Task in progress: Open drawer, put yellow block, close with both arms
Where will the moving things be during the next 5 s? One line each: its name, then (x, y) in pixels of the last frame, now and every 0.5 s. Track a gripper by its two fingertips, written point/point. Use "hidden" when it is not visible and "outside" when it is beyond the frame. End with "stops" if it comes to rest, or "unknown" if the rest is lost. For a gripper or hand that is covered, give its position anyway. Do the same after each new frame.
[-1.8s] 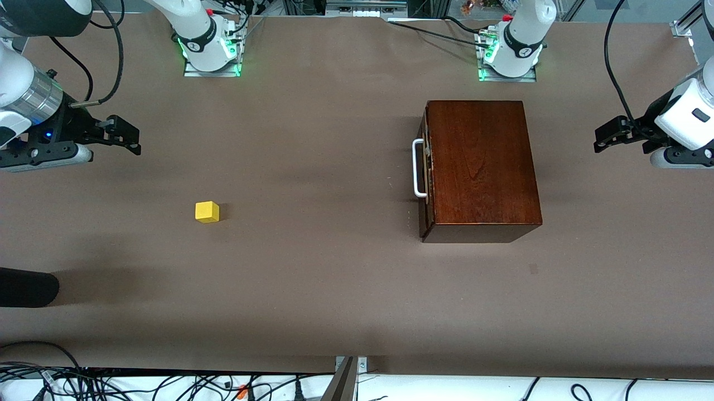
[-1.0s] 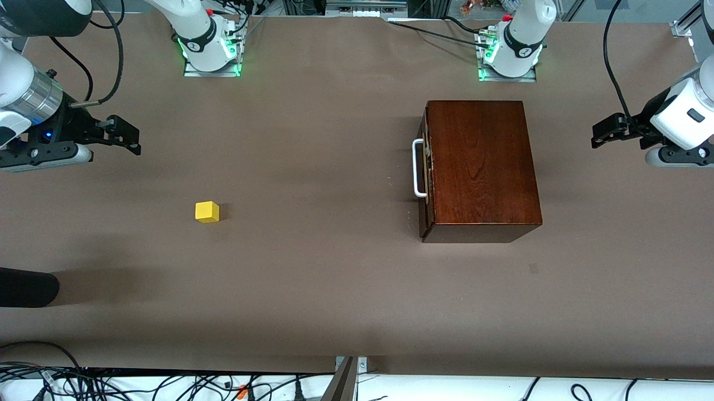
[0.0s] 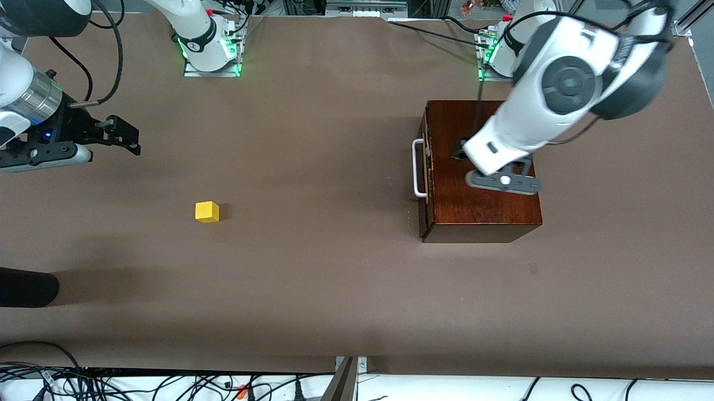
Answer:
wooden drawer with white handle: (469, 169) (469, 169) (469, 169) (469, 169) (467, 169) (461, 169) (457, 169) (456, 169) (455, 169) stops
robot's left gripper: (456, 160)/(495, 165) (386, 161)/(421, 164) (386, 174)/(417, 172) (390, 178)/(421, 176) (386, 182)/(417, 180) (374, 181)/(405, 179) (370, 181)/(402, 179) (368, 179)/(399, 178) (367, 179)/(398, 178) (366, 180)/(397, 178) (359, 181)/(391, 179)

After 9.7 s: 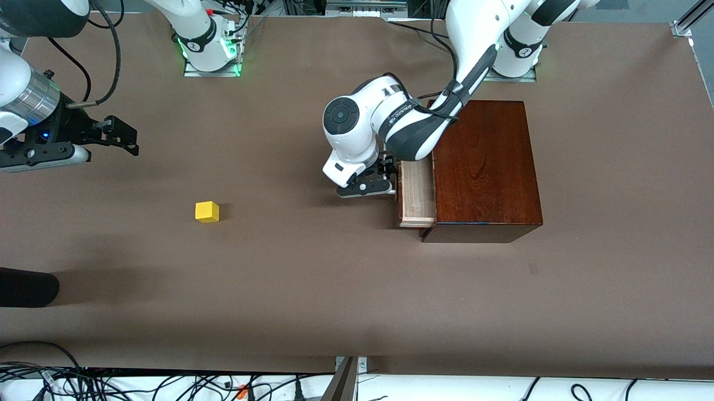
robot's left gripper: (356, 179)/(387, 175) (355, 178)/(386, 175) (352, 172)/(383, 169) (356, 167)/(390, 163) (427, 170)/(468, 172) (496, 164)/(542, 173) (551, 159)/(595, 168) (561, 153)/(605, 156) stops
robot's right gripper: (92, 158)/(135, 152) (92, 158)/(135, 152) (92, 158)/(135, 152) (92, 158)/(135, 152) (104, 161)/(147, 154) (184, 153)/(224, 138) (291, 133)/(320, 109) (329, 131)/(352, 106) (221, 183)/(257, 163) (172, 206)/(208, 197) (182, 204)/(213, 201)

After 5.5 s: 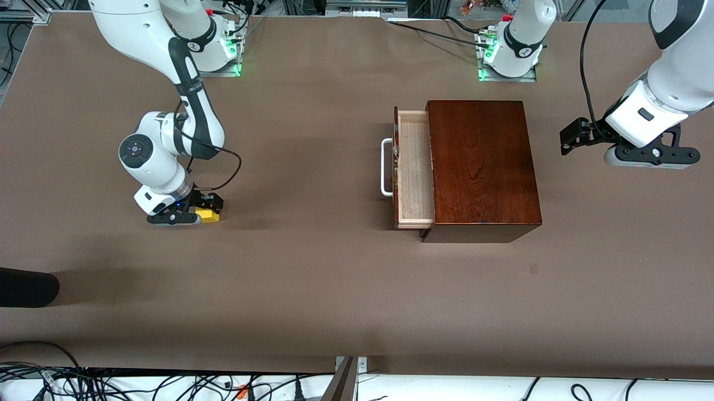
yellow block: (206, 212) (221, 206) (235, 201) (271, 172) (336, 141) (384, 140) (399, 146) (414, 152) stops
robot's right gripper: (187, 211)/(215, 211) (198, 215)/(215, 215) (225, 209)/(244, 204) (257, 193)/(277, 183) (333, 153)/(349, 138) (385, 149)/(394, 134) (407, 154)/(414, 138) (418, 159)/(422, 143) (417, 160)/(418, 145) stops

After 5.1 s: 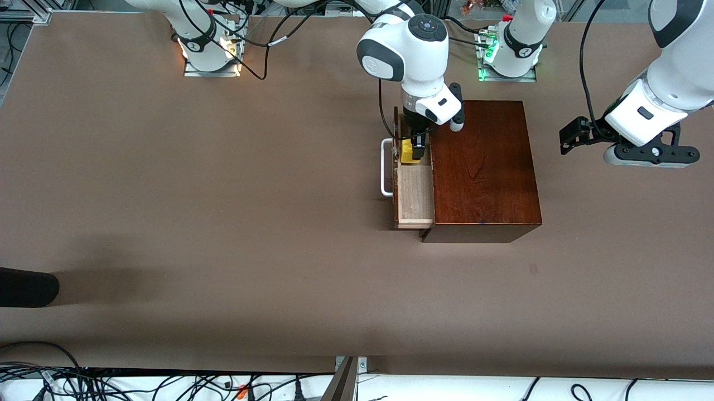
robot's left gripper: (564, 150)/(608, 153) (563, 150)/(607, 152) (563, 150)/(607, 152) (563, 150)/(607, 152) (563, 150)/(606, 152) (563, 150)/(607, 152) (563, 150)/(607, 152) (563, 150)/(607, 152) (563, 150)/(607, 152) (561, 149)/(605, 153) (503, 142)/(544, 153)
robot's right gripper: (416, 158)/(416, 143) (416, 159)/(416, 144) (415, 162)/(415, 143) (411, 161)/(415, 132) (287, 166)/(313, 132) (121, 155)/(167, 133) (70, 136)/(117, 125) (63, 133)/(109, 128) (71, 138)/(116, 133) stops

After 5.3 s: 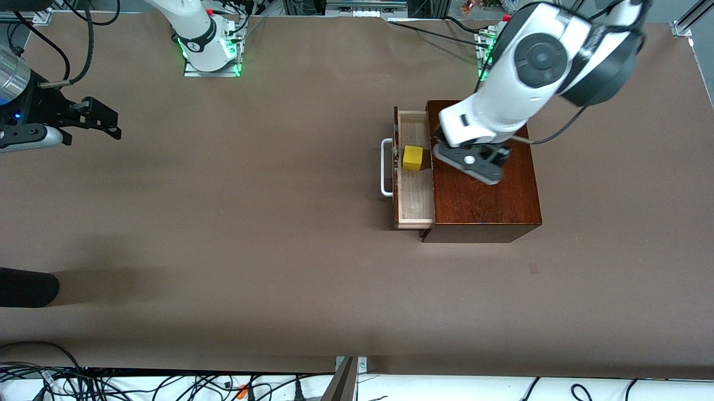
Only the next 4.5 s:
yellow block: (413, 157) (413, 157) (413, 157) (414, 157) (420, 158) (432, 158) hidden hidden hidden hidden
wooden drawer with white handle: (440, 169) (440, 169) (440, 169) (441, 169) (449, 169) (463, 169) stops
robot's left gripper: (444, 147)/(480, 164) (390, 158)/(402, 175) (370, 168)/(370, 168) (375, 174)/(375, 174) (386, 175)/(386, 175) (402, 176)/(402, 176) (407, 178)/(407, 178) (407, 170)/(408, 188) (414, 157)/(422, 190) (470, 158)/(495, 191)

